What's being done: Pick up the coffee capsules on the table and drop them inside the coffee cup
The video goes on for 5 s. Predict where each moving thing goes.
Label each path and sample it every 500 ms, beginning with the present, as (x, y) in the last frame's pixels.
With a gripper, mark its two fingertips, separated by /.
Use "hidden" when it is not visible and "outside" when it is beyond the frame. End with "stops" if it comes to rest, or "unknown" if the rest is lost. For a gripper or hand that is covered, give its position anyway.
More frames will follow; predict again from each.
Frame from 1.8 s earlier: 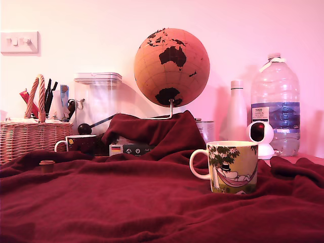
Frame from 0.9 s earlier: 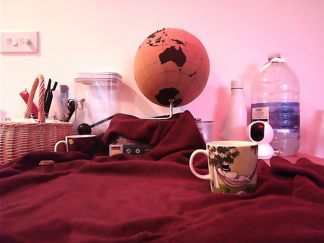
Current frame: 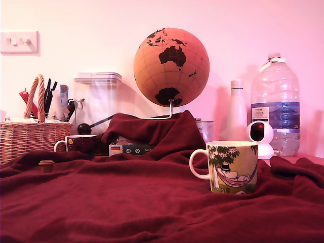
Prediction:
gripper: outside outside outside outside outside/(9, 124) outside/(25, 134) (7, 150)/(36, 146) (21, 158)/(48, 155) (31, 157)/(56, 153) (36, 161)/(60, 157) (45, 169)/(68, 166)

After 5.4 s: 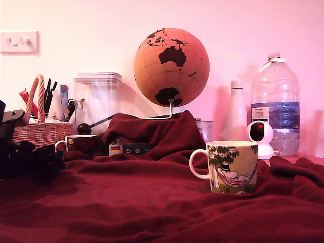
brown coffee capsule: hidden hidden hidden (62, 142) (68, 133) (75, 121) (75, 102) (91, 99) (107, 96) (121, 94) (128, 97)
gripper: (49, 169)/(62, 167) (51, 169)/(60, 167) (61, 162)/(69, 161) (69, 143)/(76, 141) (69, 131)/(76, 129) (80, 124)/(87, 122) (81, 101)/(88, 98) (104, 97)/(111, 93) (119, 99)/(125, 95) (129, 92)/(136, 87) (144, 97)/(151, 91)

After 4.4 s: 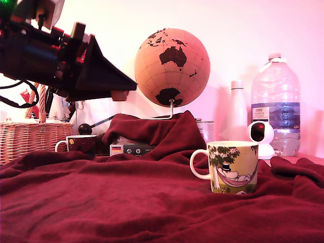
brown coffee capsule: (120, 93) (127, 96) (134, 100) (146, 79) (166, 79) (187, 93) (201, 102) (210, 104) (220, 119) (226, 131) (226, 130)
gripper: (127, 91)/(134, 86) (140, 97)/(147, 92) (144, 98)/(151, 92) (151, 81)/(159, 75) (180, 83)/(189, 78) (196, 91)/(206, 86) (208, 109)/(219, 104) (216, 104)/(226, 99) (226, 122)/(236, 118) (232, 136)/(243, 133) (233, 135)/(244, 132)

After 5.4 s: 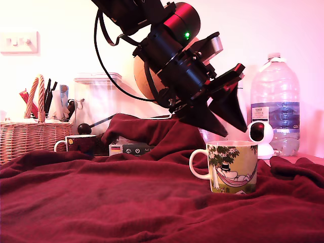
cream coffee capsule: hidden hidden hidden hidden hidden (259, 178) (200, 185) stops
gripper: (229, 136)/(248, 131) (224, 141)/(254, 132) (225, 112)/(232, 108) (208, 97)/(209, 97) (189, 108)/(189, 108) (157, 116)/(157, 116) (146, 154)/(146, 154) (164, 153)/(164, 153) (167, 149)/(172, 147) (161, 92)/(177, 82) (129, 88)/(145, 80)

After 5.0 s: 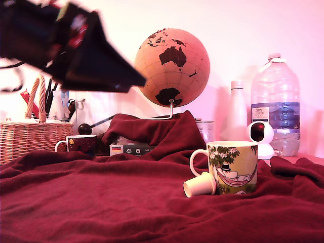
gripper: (129, 88)/(145, 80) (120, 105)/(135, 99) (133, 114)/(148, 110) (142, 136)/(158, 135) (157, 150)/(174, 151) (169, 151)/(187, 153) (182, 162)/(200, 163) (191, 177)/(210, 179) (194, 187)/(212, 189) (193, 192)/(204, 194) (196, 189)/(205, 190)

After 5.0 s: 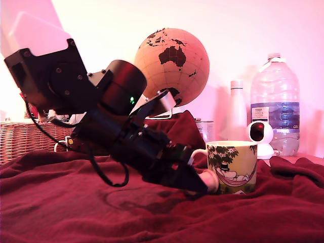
cream coffee capsule: (202, 183) (196, 182) (193, 150) (195, 120) (206, 88) (219, 77) (226, 107) (229, 136) (228, 141) hidden hidden
gripper: (196, 189)/(205, 190) (189, 191)/(198, 192) (181, 158)/(190, 158) (189, 126)/(197, 125) (196, 106)/(205, 104) (217, 73)/(226, 69) (224, 113)/(233, 110) (222, 146)/(231, 145) (222, 146)/(231, 145) (218, 135)/(241, 130) (221, 127)/(228, 125)

